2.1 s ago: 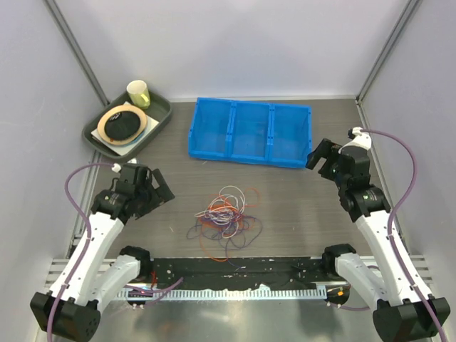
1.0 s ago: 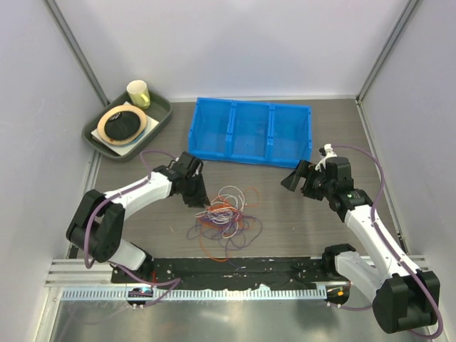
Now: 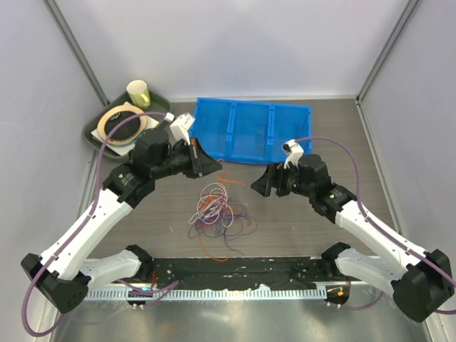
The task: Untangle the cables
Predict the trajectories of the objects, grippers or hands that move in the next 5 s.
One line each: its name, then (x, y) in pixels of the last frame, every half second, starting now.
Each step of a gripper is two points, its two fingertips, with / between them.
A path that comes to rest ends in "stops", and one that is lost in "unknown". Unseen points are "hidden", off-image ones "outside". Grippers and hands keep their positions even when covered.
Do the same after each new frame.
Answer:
red cable: (220, 188) (223, 178) (221, 170) (215, 165) (232, 145) (245, 140) (239, 158) (237, 155) (270, 133) (293, 112) (359, 93)
white cable: (212, 205) (212, 206) (212, 207) (212, 206) (234, 178) (248, 167) (241, 185) (235, 189) (226, 202) (208, 211) (195, 213)
white cable: (212, 203) (212, 204) (212, 205) (211, 204) (233, 177) (247, 166) (240, 183) (235, 186) (232, 182) (229, 178) (216, 191)
white cable: (210, 208) (210, 209) (210, 209) (210, 209) (233, 180) (247, 168) (240, 187) (234, 191) (225, 204) (206, 214) (193, 215)
purple cable: (222, 225) (222, 225) (222, 225) (222, 225) (228, 218) (232, 215) (232, 217) stops
robot's left gripper: (221, 166)/(221, 166) (219, 146)/(220, 146) (212, 132)/(212, 132) (204, 135)/(204, 135) (181, 184)/(201, 178) (206, 185)/(222, 183) (224, 179)/(235, 180) (233, 186)/(233, 186) (214, 207)/(216, 207) (190, 217)/(191, 217) (173, 226)/(173, 226)
robot's right gripper: (252, 186)/(267, 183) (239, 184)/(251, 178) (217, 200)/(225, 186) (211, 184)/(211, 184) (236, 123)/(237, 123) (230, 137)/(231, 136) (222, 146)/(223, 146) (228, 143)/(228, 143) (275, 106)/(276, 106) (308, 70)/(308, 70) (388, 41)/(389, 41)

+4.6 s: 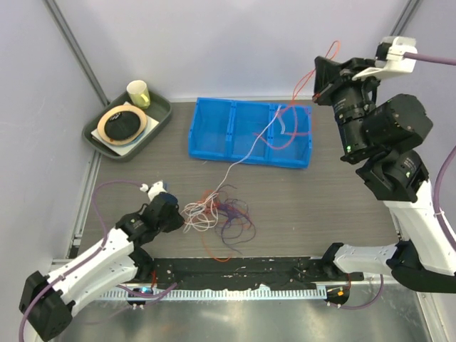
red cable: (297, 106) (385, 87) (300, 107) (268, 119) (275, 123) (282, 128) (286, 135) (288, 138) stops
white cable: (201, 213) (192, 212) (190, 208) (190, 207) (190, 207) (191, 207) (191, 207) (192, 207) (192, 207) (192, 207) (204, 190)
white cable: (228, 177) (210, 197) (208, 195) stops
white cable: (199, 215) (190, 215) (189, 210) (188, 207) stops
orange cable: (223, 222) (217, 219) stops
robot's left gripper: (182, 219)/(182, 219) (169, 225)/(170, 225) (170, 215)/(170, 215) (171, 212)/(172, 212) stops
robot's right gripper: (320, 57)/(321, 57) (421, 41)/(422, 41) (326, 46)/(327, 46) (294, 71)/(294, 71) (294, 76)/(295, 76) (297, 102)/(297, 102) (299, 114)/(299, 114) (286, 130)/(302, 132) (241, 147)/(263, 135) (201, 207)/(209, 193) (204, 189)/(205, 189)

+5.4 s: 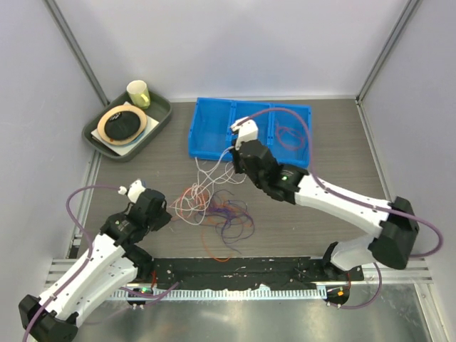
white cable: (213, 177) (291, 127) (251, 121) (252, 141) hidden (252, 141) stops
white cable: (207, 192) (200, 191) (199, 191) (199, 191) (202, 190) (199, 190) (197, 190) (213, 179) (245, 160) (300, 163) (356, 168)
white cable: (191, 205) (176, 204) (174, 205) (175, 205) (180, 202) (177, 198) (179, 199) (182, 195) (188, 185) (173, 188) (156, 193)
purple cable: (229, 219) (224, 218) (224, 218) (224, 218) (224, 218) (224, 218) (224, 218) (223, 218) (223, 218) (216, 219) (207, 220)
orange cable: (214, 217) (212, 222) (210, 222) (210, 222) (212, 220) (212, 220) (212, 220) (211, 220) (211, 220) (202, 221) (193, 222)
robot's left gripper: (168, 215)/(168, 215) (152, 218)/(152, 217) (155, 211)/(155, 211) (157, 209)/(157, 209) (167, 196)/(167, 195) (168, 186)/(168, 185) (169, 189)/(169, 189) (167, 191)/(167, 191) (160, 194)/(160, 194) (153, 197)/(154, 197) (130, 202)/(130, 202)
robot's right gripper: (235, 152)/(235, 152) (308, 125)/(309, 125) (269, 114)/(270, 114) (256, 127)/(268, 125) (230, 144)/(246, 134) (227, 175)/(244, 172) (229, 174)/(239, 174) (234, 174)/(234, 174) (300, 130)/(301, 130) (368, 114)/(368, 114) (416, 95)/(416, 95)

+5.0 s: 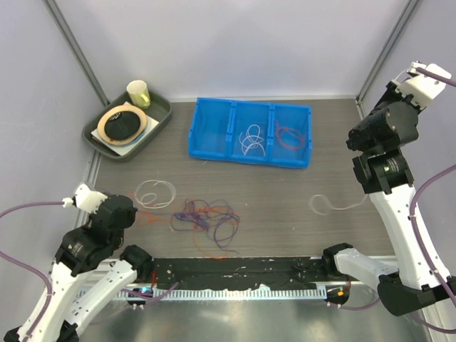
white cable: (362, 168) (351, 106) (293, 83) (253, 76) (258, 76) (259, 83) (255, 103) (252, 116) (247, 110) (240, 108) (244, 122)
white cable: (155, 194) (143, 203) (155, 205) stops
robot's left gripper: (129, 202)/(129, 202) (149, 191)/(149, 190) (156, 192)/(156, 192) stops
robot's right gripper: (416, 93)/(417, 93) (367, 35)/(367, 36) outside outside outside outside (266, 26)/(267, 26) (253, 93)/(253, 93) (240, 59)/(240, 59) (235, 62)/(236, 62) (239, 74)/(240, 74)

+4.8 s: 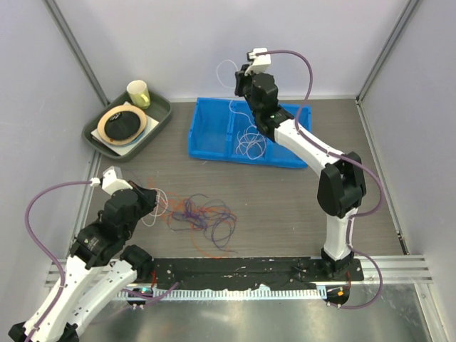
white cable: (242, 118) (247, 131) (248, 138) stops
white cable: (155, 205) (155, 205) (155, 206) (155, 207) (156, 208) (158, 209) (158, 209) (163, 207) (191, 184) (199, 180) (199, 180)
purple cable: (204, 218) (204, 218) (204, 218) (204, 218) (204, 218) (204, 218) (205, 218) (207, 216) (216, 213) stops
orange cable: (195, 218) (195, 218) (195, 218) (196, 218) (197, 218) (200, 219) (200, 219) (202, 217) (212, 213) (214, 210) (214, 209)
robot's left gripper: (154, 191)/(154, 191) (154, 191)/(154, 191) (155, 191)/(155, 191) (155, 191)/(155, 191) (169, 188)/(170, 188) (181, 186)/(182, 186) (178, 185)/(184, 181) (147, 206)/(165, 187) (150, 216)/(167, 197) (166, 200)/(183, 184) (179, 182)/(188, 175)
robot's right gripper: (237, 74)/(237, 73) (251, 96)/(251, 96) (257, 115)/(257, 115) (246, 125)/(259, 123) (213, 153)/(226, 138) (185, 197)/(193, 183) (179, 192)/(179, 192) (200, 185)/(201, 185) (235, 173)/(235, 173) (235, 179)/(236, 179) (237, 181)/(238, 181)

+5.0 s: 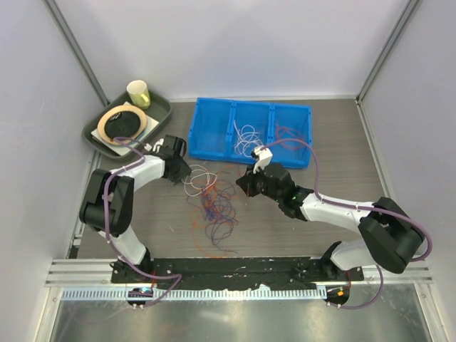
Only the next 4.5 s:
white cable: (199, 180) (199, 180) (190, 166) (92, 141) (132, 130) (199, 148) (195, 161) (188, 158) (190, 154) (206, 139)
purple cable: (217, 211) (218, 211) (225, 210) (236, 207) stops
orange cable: (214, 209) (214, 209) (222, 204) (233, 206) (236, 206) stops
robot's left gripper: (181, 180)/(188, 174) (179, 178)/(179, 177) (128, 146)/(128, 146) (61, 137)/(61, 137) (124, 113)/(124, 113) (166, 115)/(166, 115) (177, 132)/(177, 132) (168, 134)/(169, 134) (165, 135)/(165, 135) (163, 150)/(174, 142)
robot's right gripper: (238, 181)/(238, 181) (241, 181)/(241, 181) (272, 180)/(272, 180) (292, 191)/(292, 191) (275, 179)/(291, 178) (246, 170)/(258, 160) (207, 188)/(216, 174) (190, 204)/(199, 190) (193, 188)/(194, 188) (202, 152)/(202, 152)

